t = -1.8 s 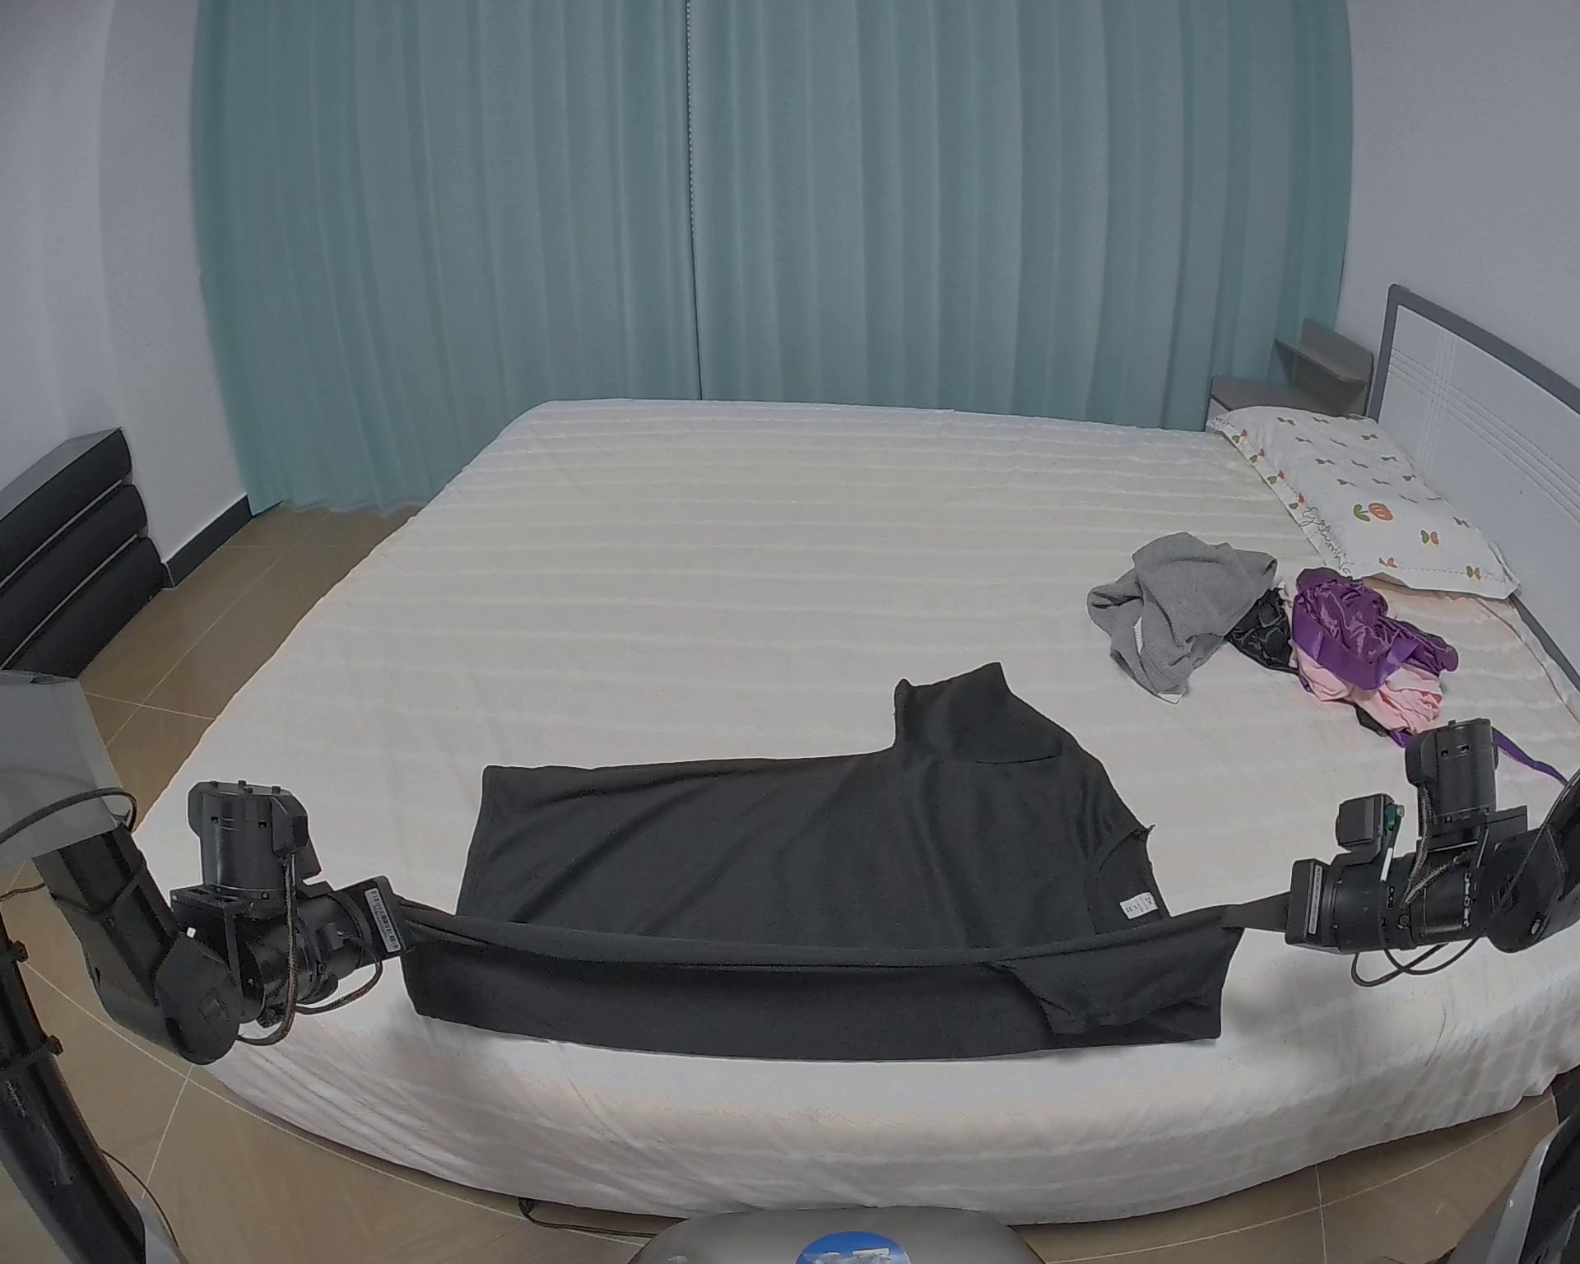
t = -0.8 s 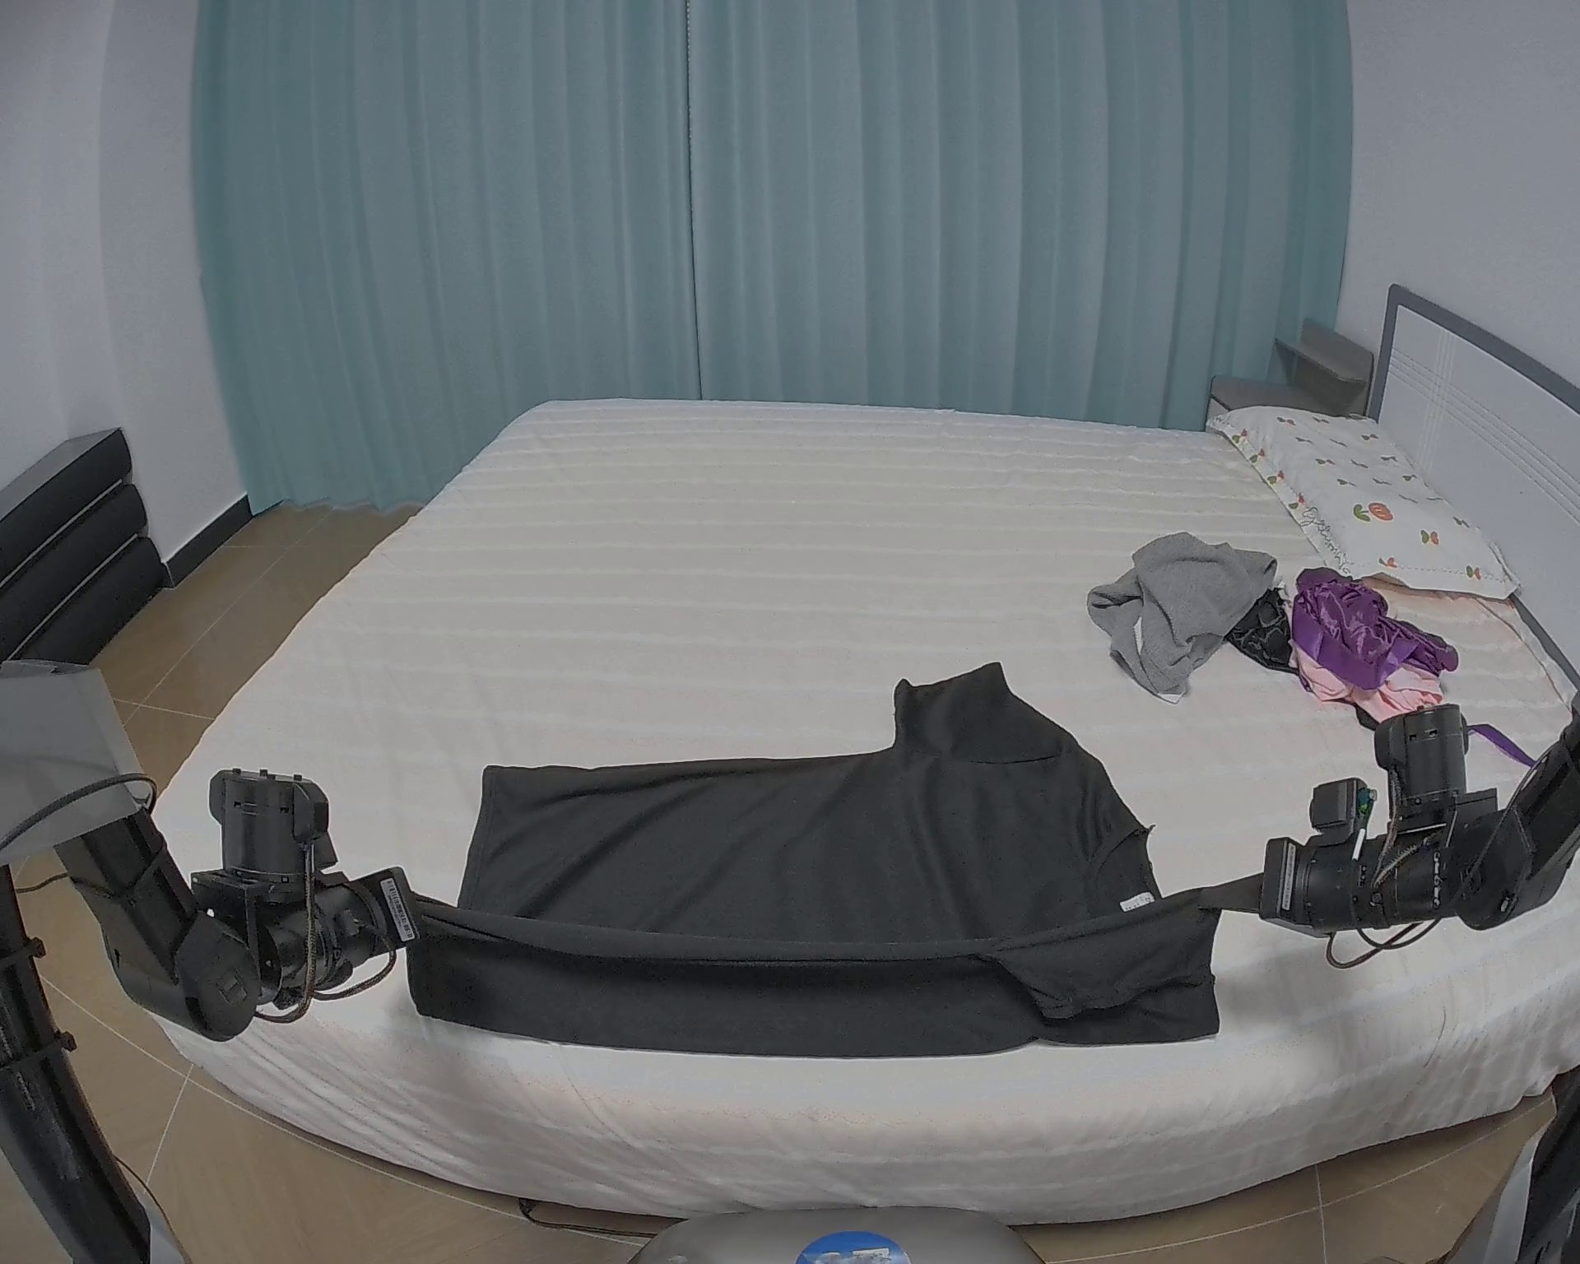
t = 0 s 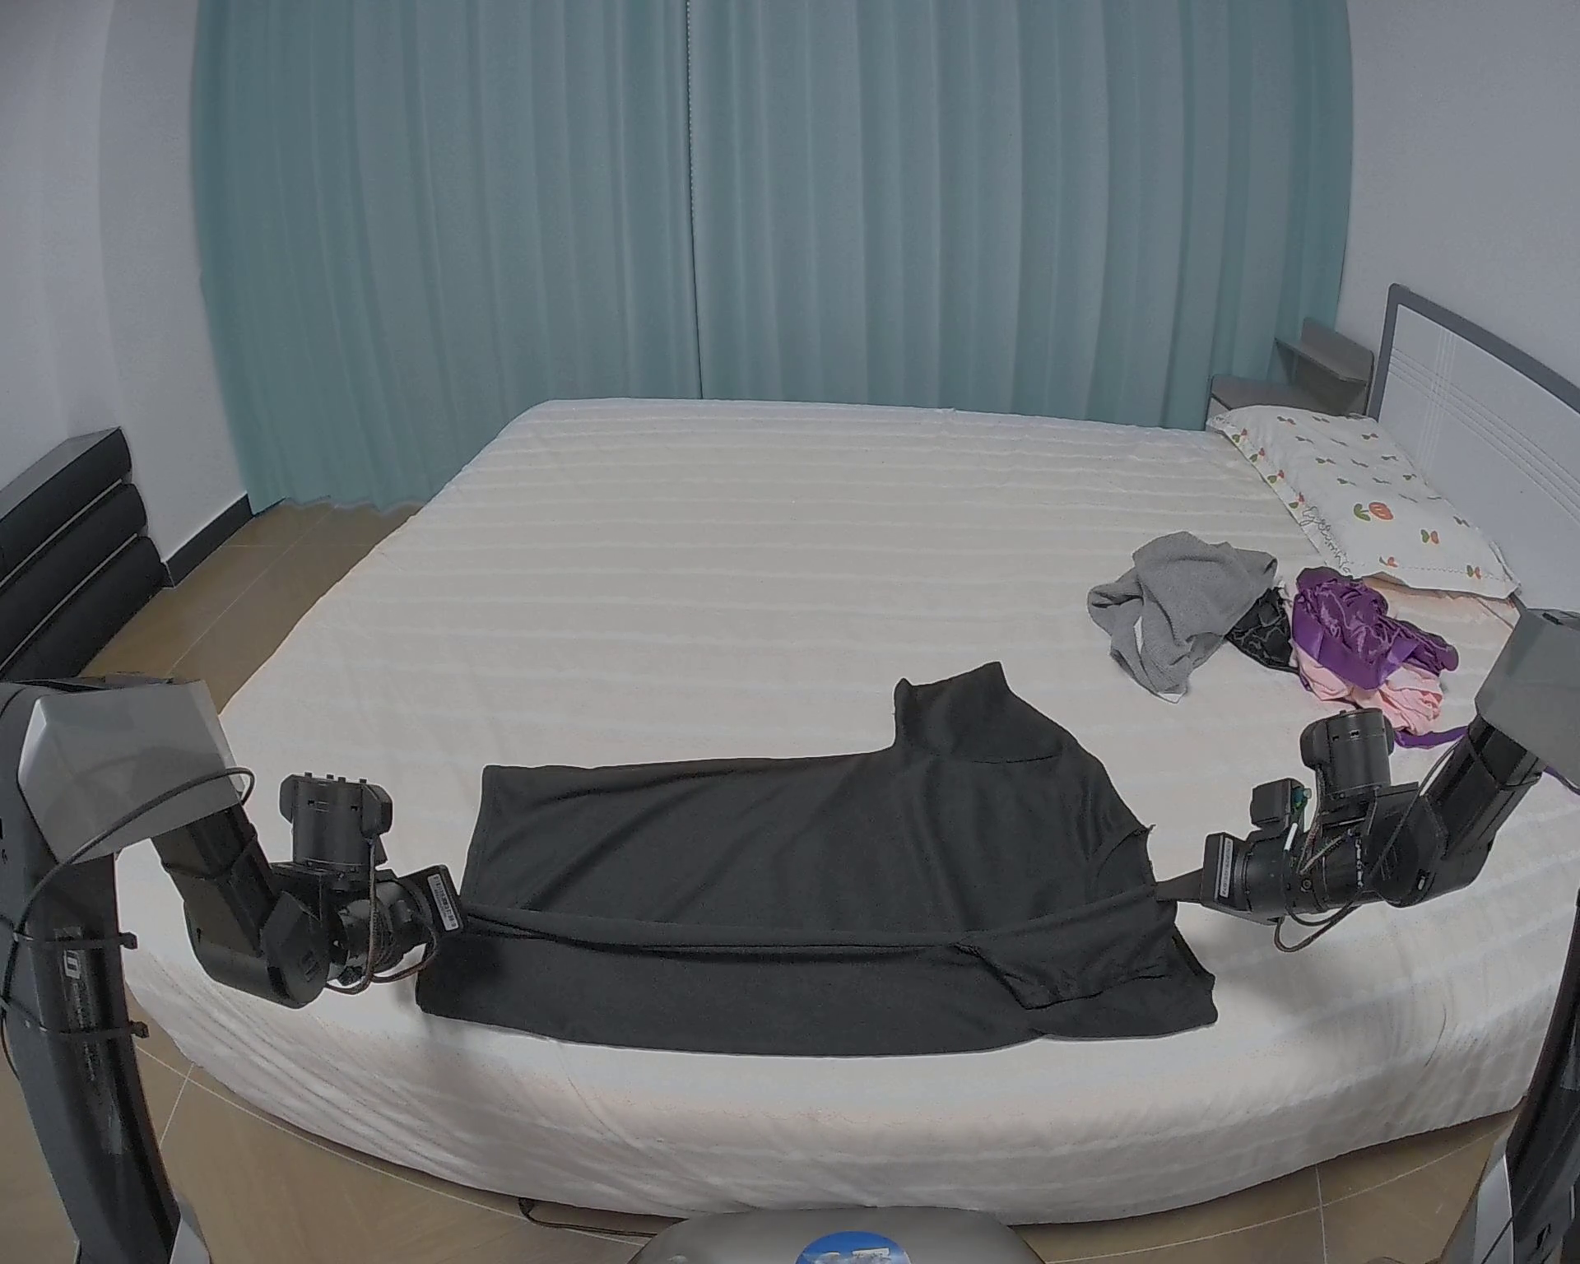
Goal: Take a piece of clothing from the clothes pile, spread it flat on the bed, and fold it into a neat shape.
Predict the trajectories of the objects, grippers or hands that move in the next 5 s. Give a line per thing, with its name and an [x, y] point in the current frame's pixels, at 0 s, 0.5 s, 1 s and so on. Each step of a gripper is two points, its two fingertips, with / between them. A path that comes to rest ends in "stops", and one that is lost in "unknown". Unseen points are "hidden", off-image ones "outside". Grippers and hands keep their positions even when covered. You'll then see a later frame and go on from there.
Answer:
robot's left gripper: [434, 905]/[439, 903] [437, 914]/[474, 898] [406, 918]/[483, 866] [418, 995]/[480, 918] [424, 1009]/[485, 932] [432, 1004]/[494, 928] [452, 988]/[515, 914] [451, 1000]/[513, 926] [427, 1014]/[485, 939] [427, 1013]/[484, 937] [416, 999]/[466, 916]
robot's right gripper: [1162, 893]/[1165, 894] [1124, 897]/[1168, 910] [1104, 888]/[1166, 944] [1058, 901]/[1120, 971] [1049, 910]/[1113, 978] [1065, 909]/[1134, 975] [1105, 939]/[1114, 947] [1130, 928]/[1134, 932] [1119, 965]/[1123, 969] [1085, 949]/[1156, 1012] [1135, 870]/[1192, 943]

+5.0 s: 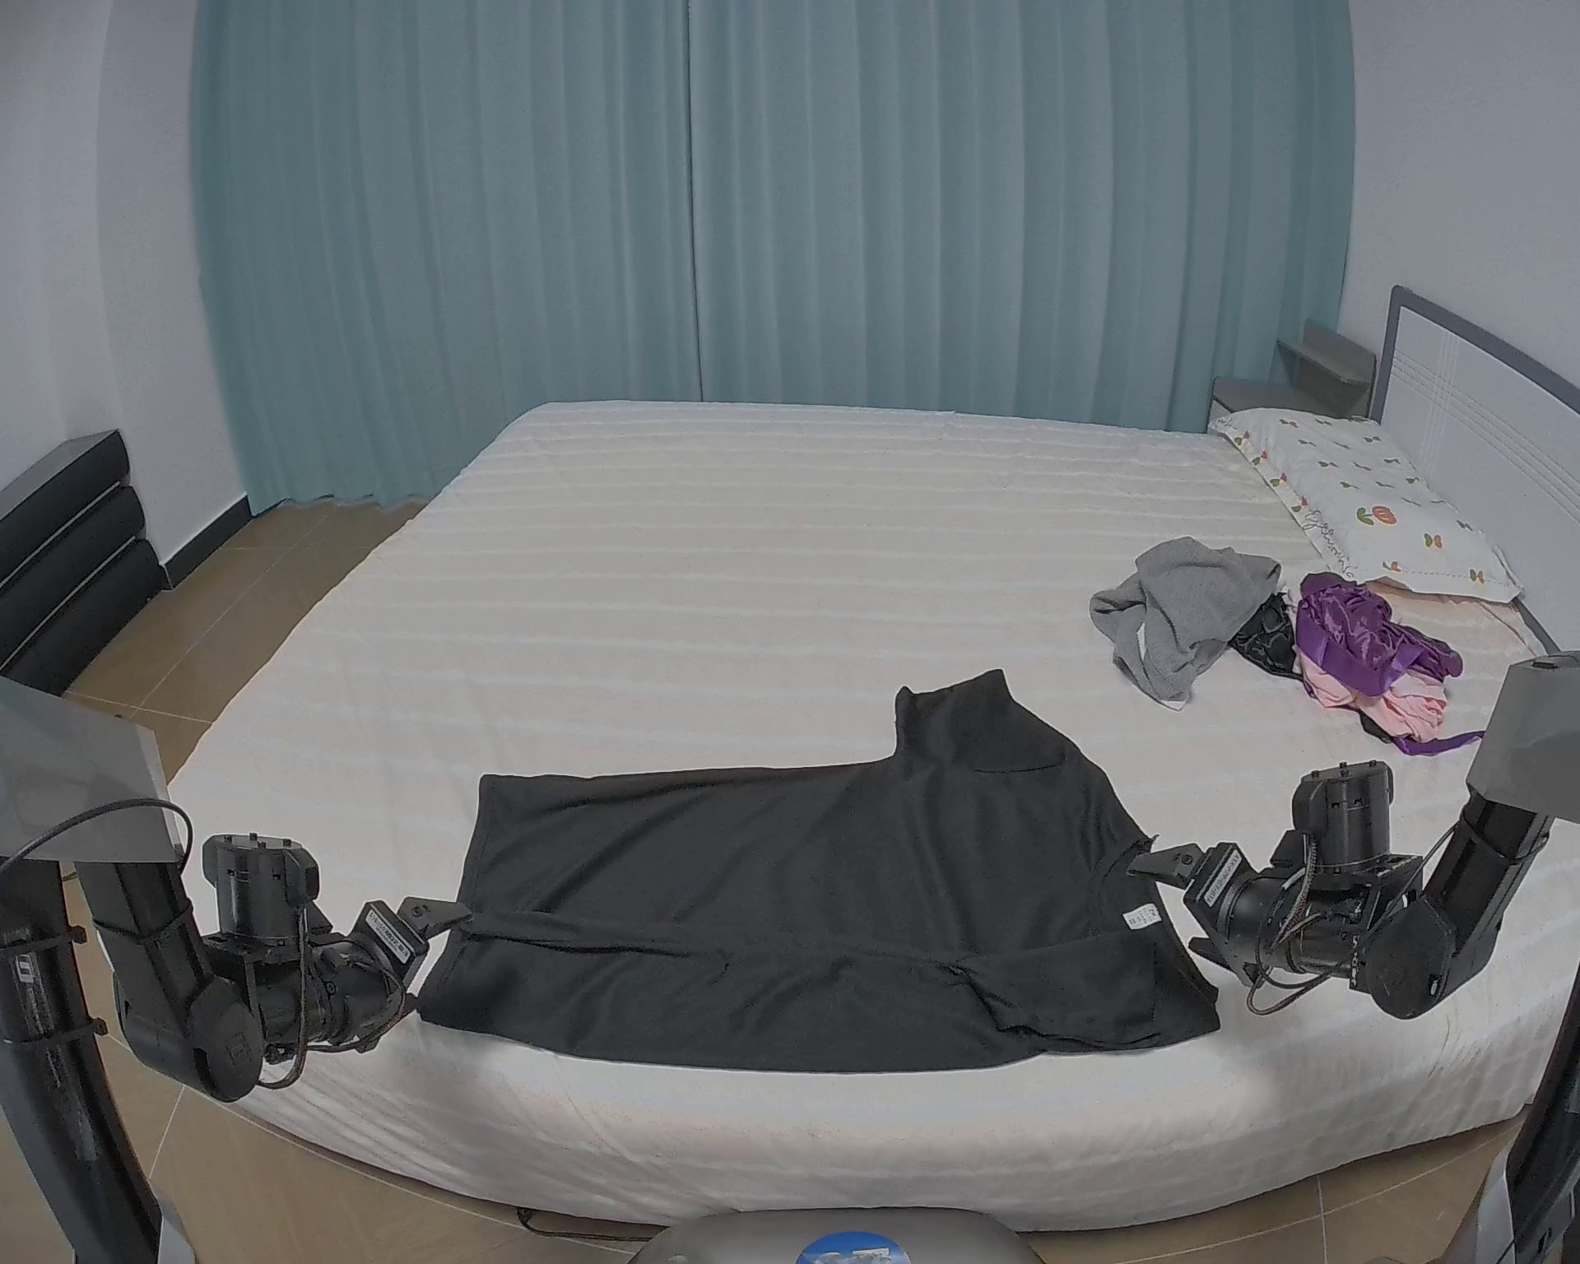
black T-shirt: [844, 904] [844, 941] stops
robot's left gripper: [416, 999]/[466, 916] [421, 979]/[474, 900] [430, 956]/[494, 894] [457, 936]/[461, 932] [442, 923]/[446, 919] [440, 924]/[444, 920] [437, 924]/[441, 920] [415, 928]/[419, 924] [399, 936]/[403, 932] [403, 931]/[407, 927] [413, 938]/[417, 934]
robot's right gripper: [1135, 870]/[1192, 943] [1123, 891]/[1181, 962] [1119, 896]/[1177, 966] [1103, 918]/[1174, 960] [1108, 928]/[1175, 954] [1093, 949]/[1163, 965] [1137, 963]/[1141, 964] [1158, 930]/[1162, 931] [1182, 897]/[1185, 899] [1173, 888]/[1177, 890] [1154, 892]/[1157, 894]

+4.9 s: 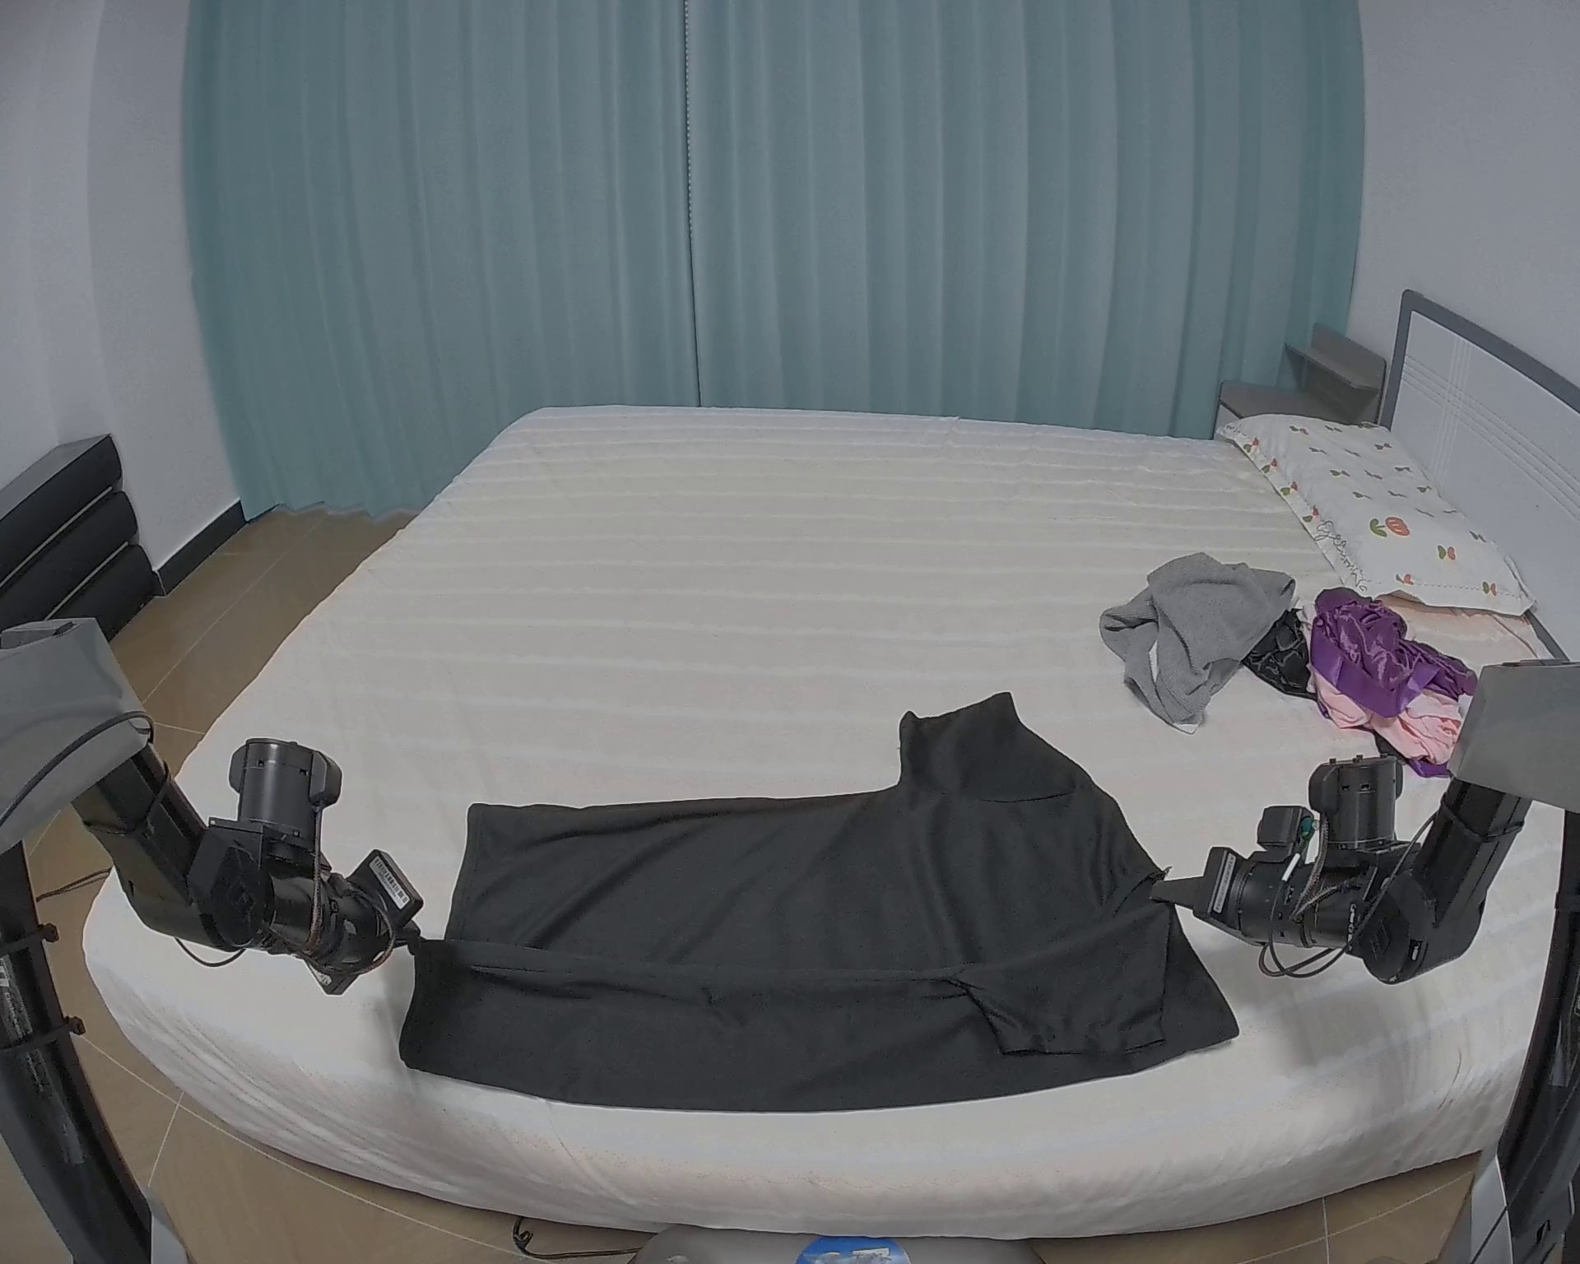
robot's left gripper: [410, 936]/[414, 932] [415, 944]/[419, 940] [403, 961]/[431, 932] [383, 984]/[447, 907] [378, 974]/[434, 893] [394, 898]/[454, 823] [444, 840]/[510, 786] [468, 839]/[526, 787] [469, 805]/[473, 801] stops
robot's right gripper: [1156, 891]/[1160, 893] [1139, 891]/[1142, 893] [1124, 903]/[1138, 910] [1133, 857]/[1186, 913] [1142, 859]/[1189, 924] [1128, 875]/[1177, 938] [1120, 888]/[1170, 950] [1115, 896]/[1165, 957] [1112, 876]/[1162, 937] [1089, 766]/[1144, 825] [1043, 711]/[1107, 762]

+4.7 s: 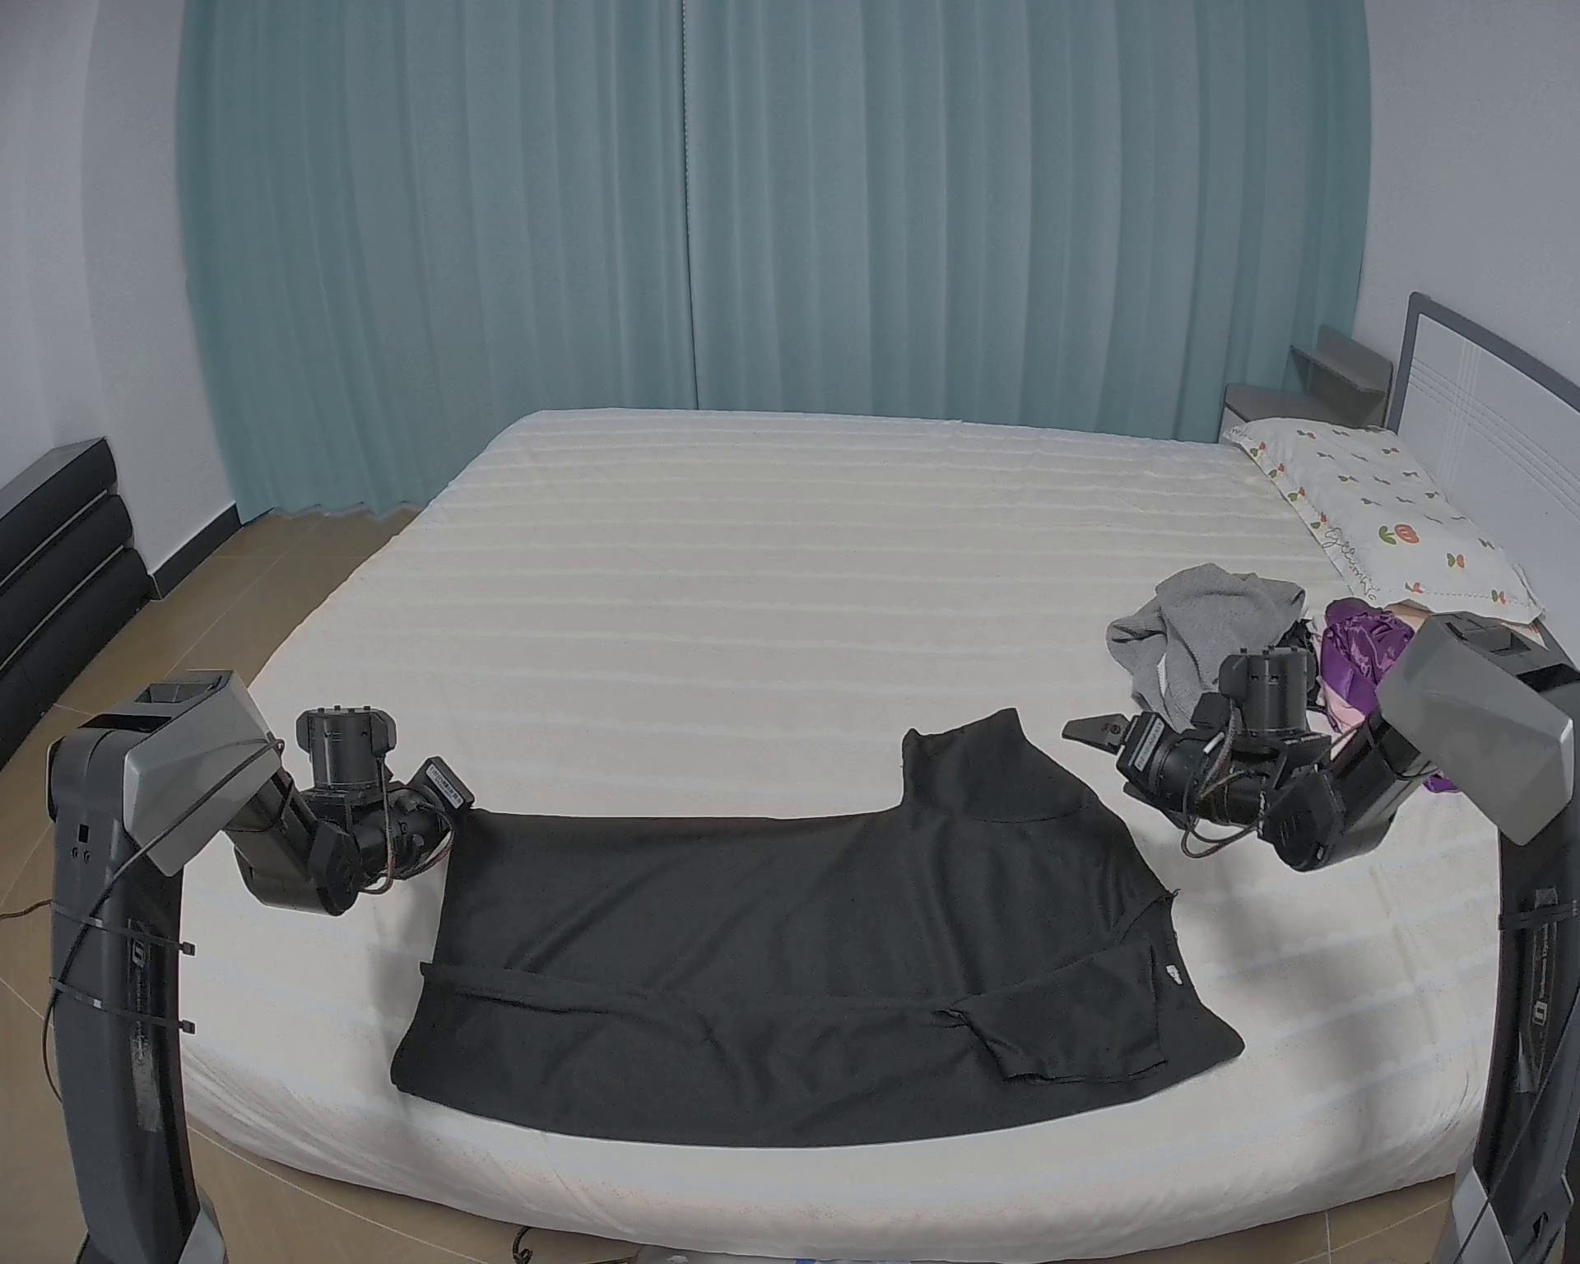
black T-shirt: [837, 955] [837, 955] [837, 955] [836, 952] [833, 945] [829, 940] [828, 949] [831, 965] [832, 982] [832, 994] [832, 1000]
robot's left gripper: [463, 806]/[466, 802] [463, 807]/[466, 804] [463, 806]/[466, 802] [463, 805]/[466, 801] [443, 788]/[446, 785] [436, 782]/[440, 778] [433, 801]/[436, 798] [425, 816]/[429, 813] [414, 856]/[417, 852] [403, 902]/[407, 899] [405, 947]/[409, 944]
robot's right gripper: [1068, 735]/[1126, 790] [1029, 721]/[1095, 769] [1018, 741]/[1084, 786] [1063, 771]/[1067, 773] [1082, 730]/[1085, 733] [1092, 713]/[1096, 716] [1099, 744]/[1103, 747] [1109, 779]/[1113, 782] [1125, 808]/[1128, 811] [1140, 859]/[1143, 862] [1146, 903]/[1150, 905]

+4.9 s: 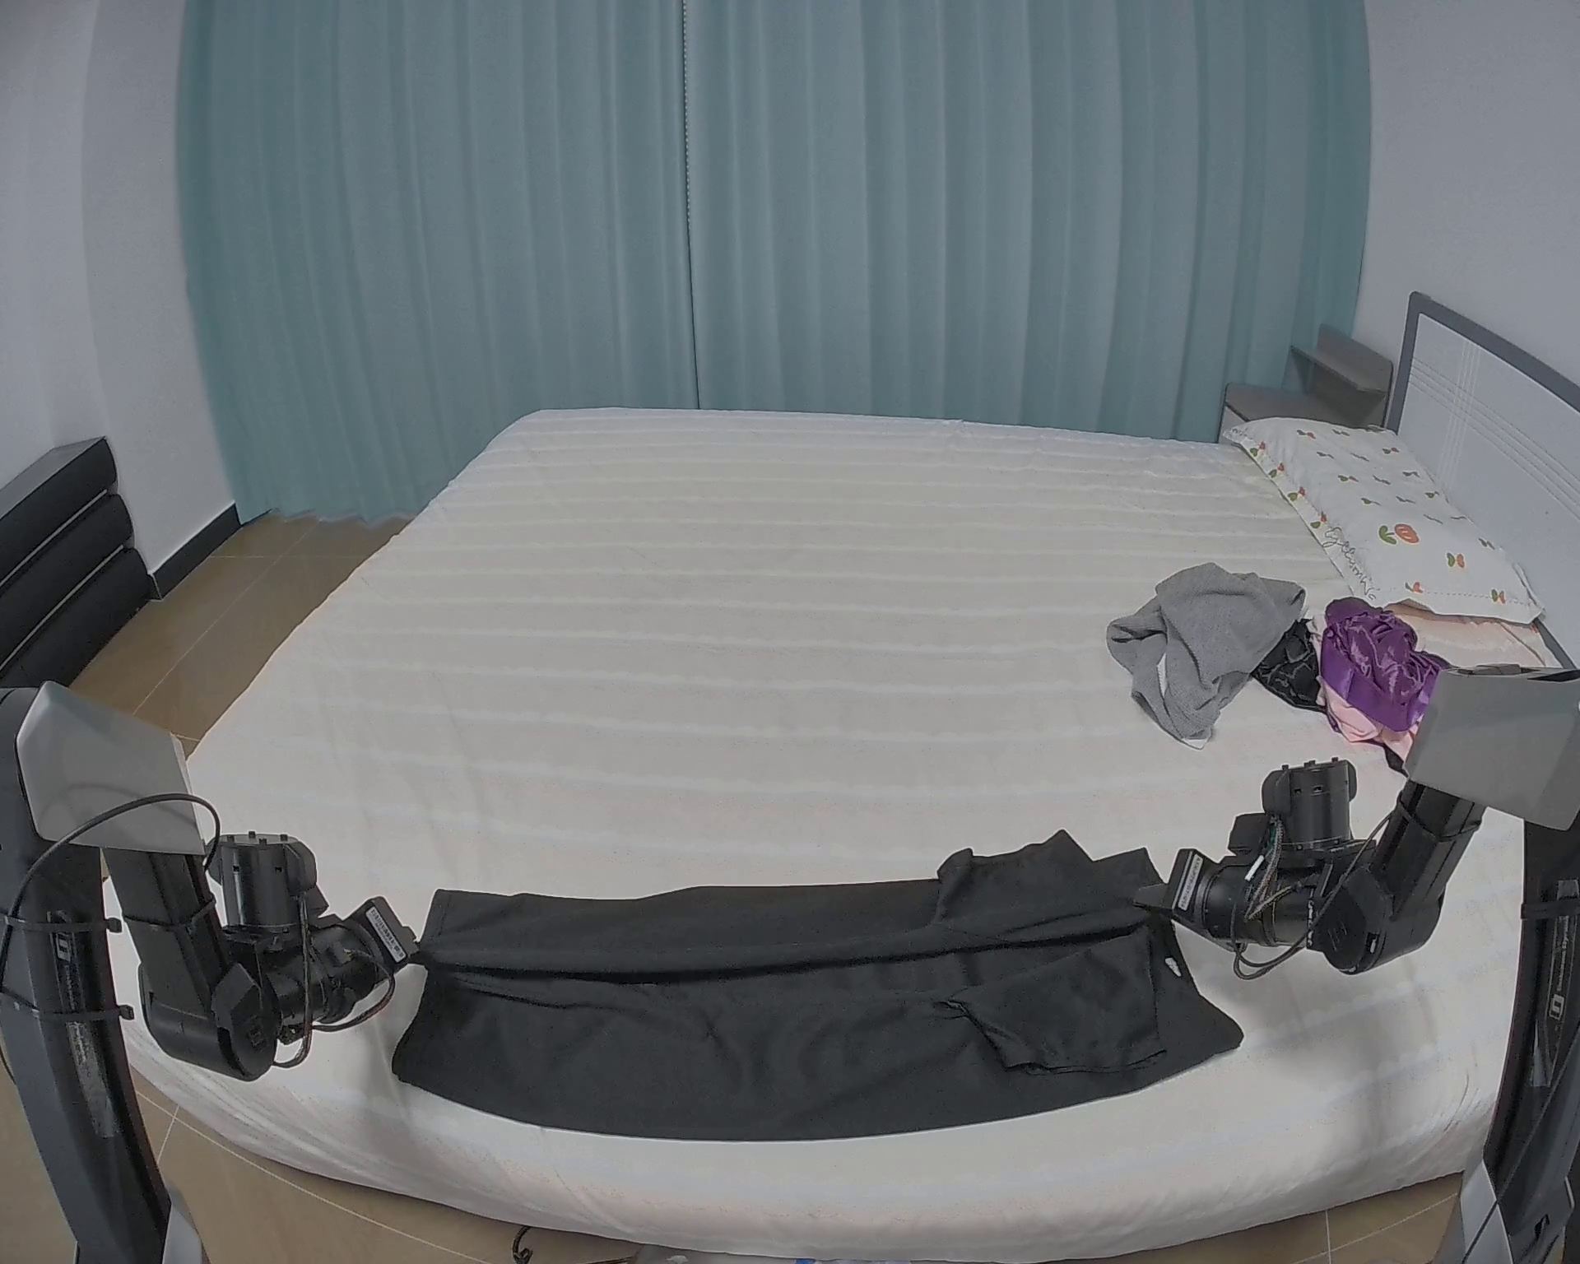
robot's left gripper: [405, 938]/[409, 935] [406, 959]/[410, 956] [370, 962]/[441, 911] [399, 908]/[470, 856] [440, 897]/[457, 886] [430, 879]/[434, 875] [431, 881]/[434, 877] [431, 881]/[434, 878] [403, 912]/[465, 851] [381, 936]/[432, 860] [378, 930]/[427, 854]
robot's right gripper: [1142, 897]/[1146, 899] [1145, 914]/[1148, 916] [1108, 868]/[1171, 909] [1111, 821]/[1166, 875] [1106, 819]/[1161, 872] [1109, 812]/[1166, 865] [1123, 841]/[1146, 863] [1147, 842]/[1150, 845] [1122, 810]/[1179, 862] [1078, 838]/[1142, 874] [1057, 872]/[1124, 898]

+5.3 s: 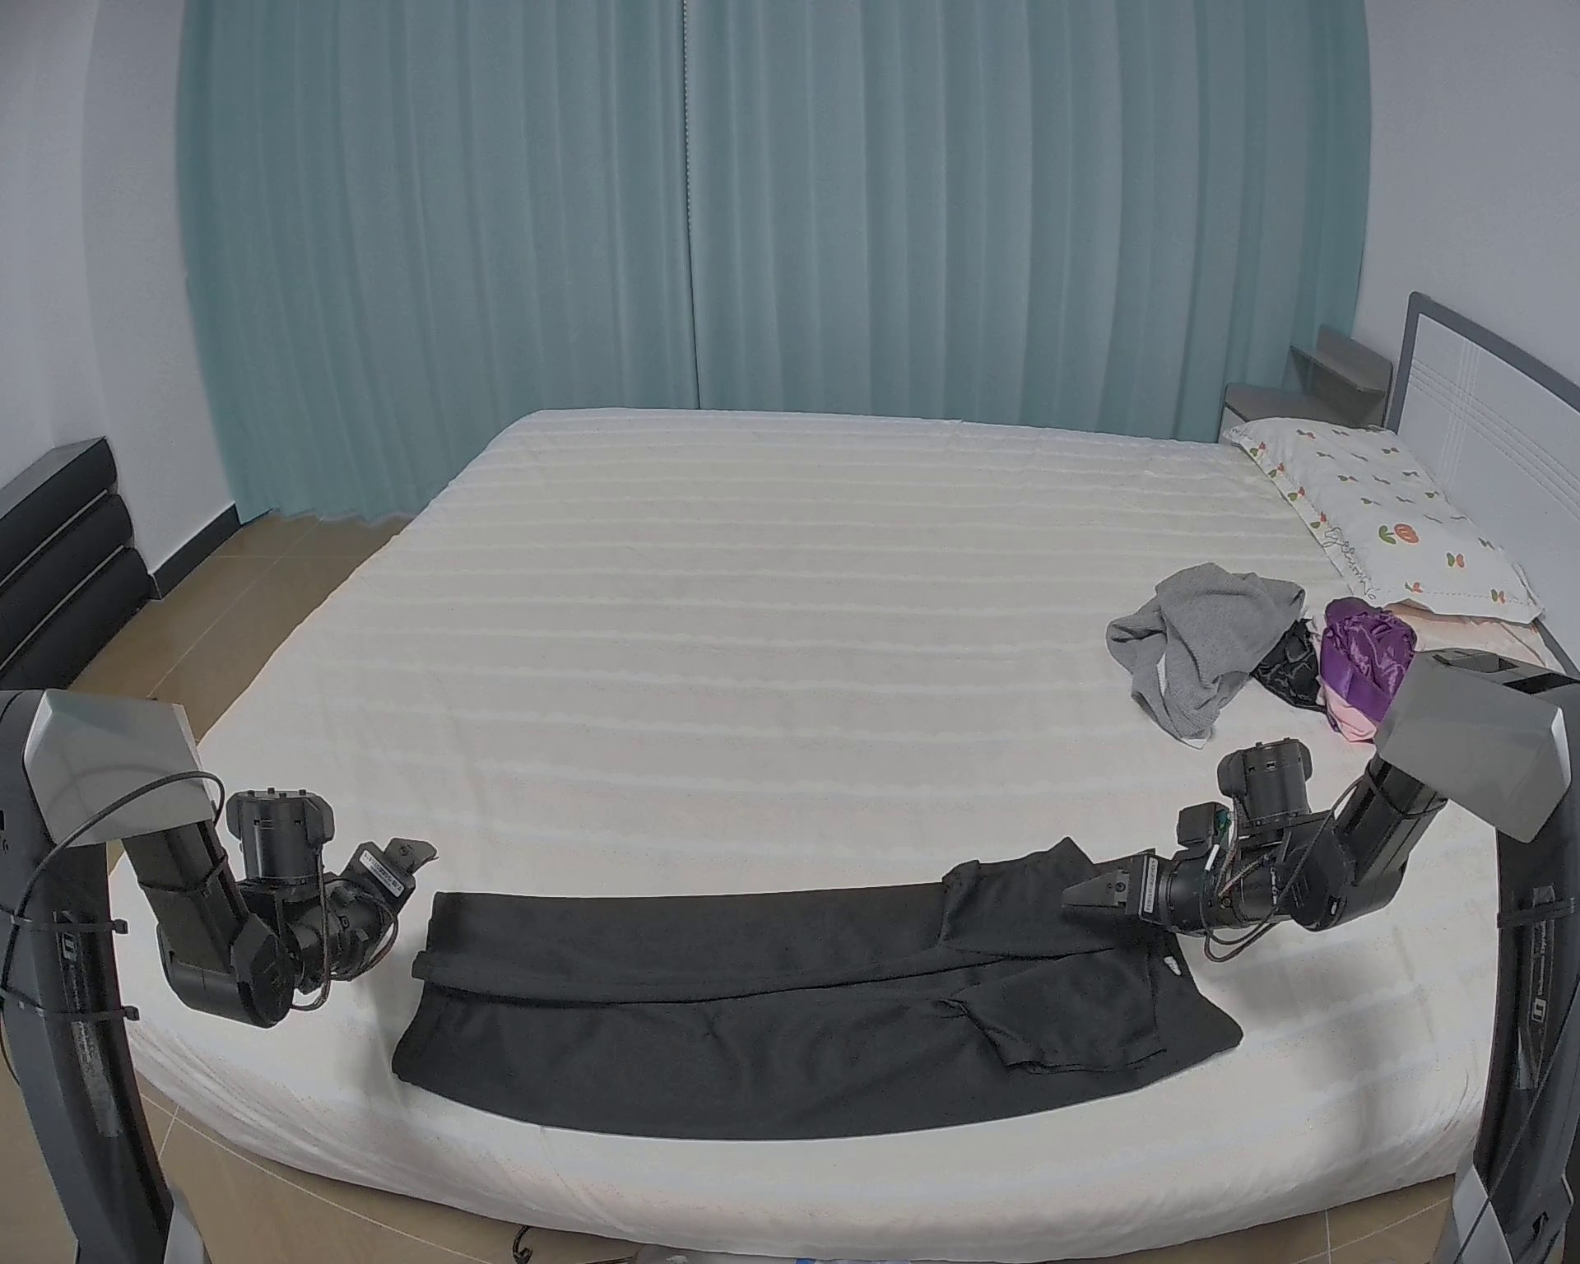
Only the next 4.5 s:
black T-shirt: [829, 1000] [829, 1000] [829, 1002] [829, 1002] [829, 997] [826, 966] [822, 930] stops
robot's left gripper: [379, 930]/[430, 854] [380, 932]/[431, 856] [379, 931]/[430, 855] [378, 941]/[429, 866] [370, 1004]/[433, 937] [381, 1055]/[449, 990] [394, 1003]/[466, 942] [440, 982]/[445, 978] [427, 979]/[432, 975] [423, 973]/[427, 969]
robot's right gripper: [1067, 898]/[1125, 913] [1106, 921]/[1110, 923] [1126, 936]/[1130, 937] [1103, 926]/[1174, 945] [1154, 911]/[1219, 968] [1156, 935]/[1215, 995] [1138, 964]/[1198, 1022] [1137, 977]/[1210, 1029] [1096, 947]/[1168, 998] [1126, 971]/[1130, 974]

